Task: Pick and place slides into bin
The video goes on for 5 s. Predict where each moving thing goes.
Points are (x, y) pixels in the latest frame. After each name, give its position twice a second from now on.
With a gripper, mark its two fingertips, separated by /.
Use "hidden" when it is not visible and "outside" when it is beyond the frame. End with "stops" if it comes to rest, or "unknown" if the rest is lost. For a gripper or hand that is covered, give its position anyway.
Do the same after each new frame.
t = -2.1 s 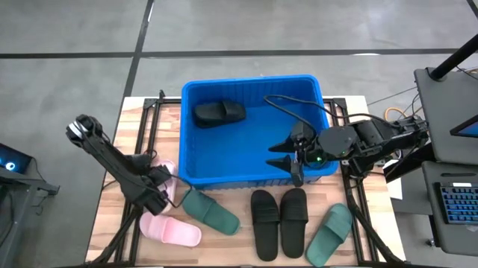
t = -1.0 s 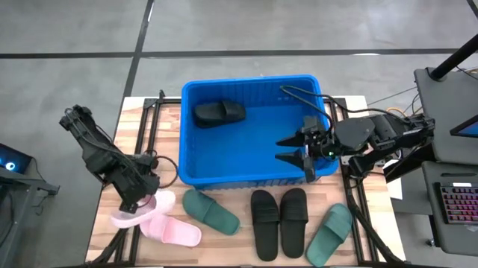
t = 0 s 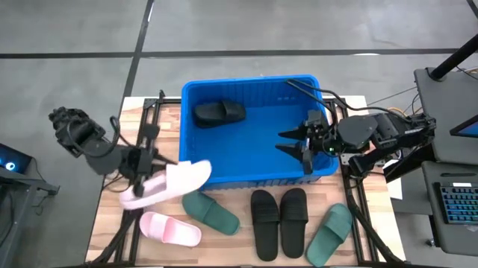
pink slide: (166, 184) (199, 152) (221, 136) (236, 126) (251, 117) (247, 125) (244, 132) (242, 139) (241, 143) (240, 145) (238, 147)
robot's left gripper: (179, 165)/(179, 165) (210, 132)/(210, 132) (237, 116)/(237, 116) (264, 107)/(264, 107) (254, 100)/(254, 100) (246, 103)/(246, 103) (235, 114)/(235, 114) (237, 127)/(237, 127) (235, 131)/(235, 131) (234, 130)/(234, 130) (234, 135)/(234, 135)
robot's right gripper: (277, 145)/(279, 135) (279, 131)/(284, 122) (282, 122)/(287, 114) (293, 110)/(298, 103) (294, 109)/(299, 101) (297, 106)/(302, 97) (297, 106)/(303, 97) (300, 104)/(306, 95) (299, 109)/(304, 99) (304, 107)/(309, 97) (305, 106)/(310, 96)

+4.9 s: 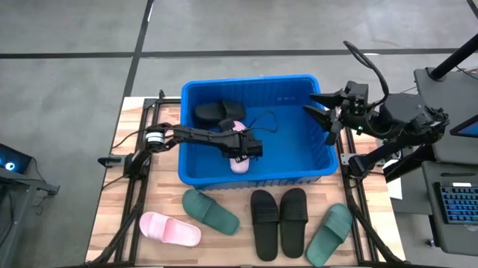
robot's left gripper: (233, 135)/(233, 135) (234, 137)/(237, 142) (236, 136)/(241, 146) (237, 140)/(240, 153) (237, 140)/(238, 153) (233, 136)/(232, 150) (221, 132)/(223, 147) (203, 166)/(200, 179) (189, 198)/(196, 208) (167, 205)/(182, 215) (167, 218)/(182, 227)

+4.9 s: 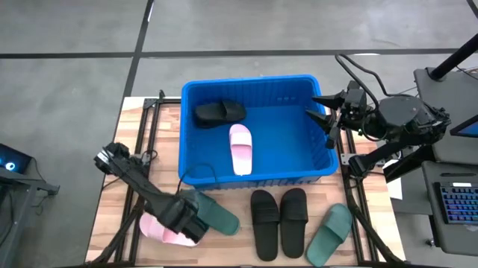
pink slide: (170, 229) (170, 229) (170, 230) (170, 230) (178, 233) (193, 239) (207, 245) (222, 223) (237, 200) (242, 172) (231, 136)
robot's left gripper: (167, 216)/(182, 225) (161, 226)/(175, 233) (150, 223)/(164, 228) (147, 222)/(159, 226) (157, 227)/(160, 228) (162, 227)/(162, 227) (210, 230)/(210, 230) (228, 216)/(228, 216) (243, 194)/(243, 194) (246, 142)/(246, 142) (227, 105)/(227, 105)
robot's right gripper: (306, 110)/(312, 99) (306, 110)/(312, 99) (306, 110)/(312, 99) (306, 110)/(312, 99) (306, 110)/(312, 99) (306, 110)/(312, 99) (306, 110)/(312, 99) (306, 110)/(312, 99) (306, 110)/(312, 99) (311, 108)/(316, 96) (318, 104)/(323, 92)

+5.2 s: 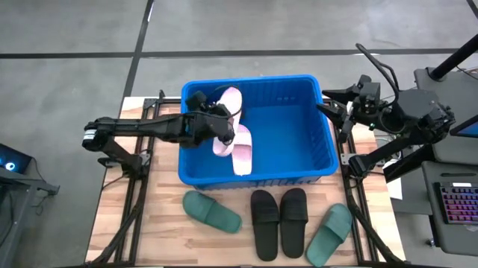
pink slide: (227, 121) (217, 138) (211, 150) (213, 151) (214, 152) stops
robot's left gripper: (223, 105)/(223, 105) (216, 122)/(216, 122) (213, 136)/(213, 136) (210, 137)/(210, 137) (214, 138)/(214, 138) (213, 142)/(215, 147) (218, 140)/(221, 152) (218, 150)/(220, 163) (232, 136)/(234, 150) (242, 108)/(240, 125) (242, 117)/(241, 124)
robot's right gripper: (317, 104)/(322, 93) (317, 104)/(322, 93) (317, 104)/(322, 93) (317, 104)/(322, 93) (317, 104)/(322, 93) (317, 104)/(322, 93) (317, 104)/(322, 93) (317, 104)/(322, 93) (316, 105)/(321, 93) (302, 123)/(305, 110) (303, 130)/(305, 117)

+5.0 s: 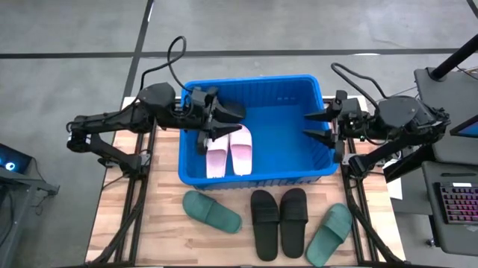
robot's left gripper: (242, 117)/(241, 124) (215, 124)/(214, 124) (194, 124)/(194, 125) (185, 125)/(185, 126) (188, 129)/(188, 130) (187, 130)/(187, 131) (187, 130)/(187, 131) (189, 131)/(189, 132) (191, 131)/(191, 132) (195, 133)/(195, 133) (191, 131)/(191, 132)
robot's right gripper: (303, 130)/(305, 117) (301, 144)/(301, 131) (286, 155)/(287, 144) (285, 187)/(285, 178) (298, 217)/(304, 208) (314, 227)/(322, 219) (323, 240)/(330, 231) (329, 242)/(336, 234) (332, 237)/(339, 229) (335, 230)/(339, 225) (339, 229)/(339, 229)

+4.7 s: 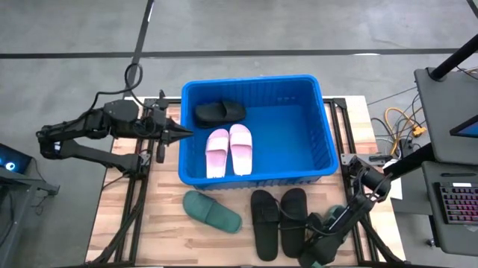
green slide: (328, 236) (323, 232) (312, 233) (296, 199) (288, 159) (281, 118) (286, 120) (289, 120) (292, 118) (293, 119) (295, 122)
robot's left gripper: (193, 132)/(193, 133) (190, 131)/(190, 132) (190, 131)/(190, 131) (188, 130)/(188, 131) (179, 122)/(179, 123) (157, 111)/(157, 112) (160, 107)/(160, 108) (157, 103)/(157, 104) stops
robot's right gripper: (337, 229)/(338, 228) (337, 225)/(337, 225) (317, 216)/(317, 216) (296, 182)/(296, 182) (284, 129)/(284, 129) (285, 102)/(285, 102) (287, 106)/(287, 106) (287, 107)/(287, 107) (289, 106)/(289, 106) (291, 106)/(291, 106) (295, 109)/(295, 109)

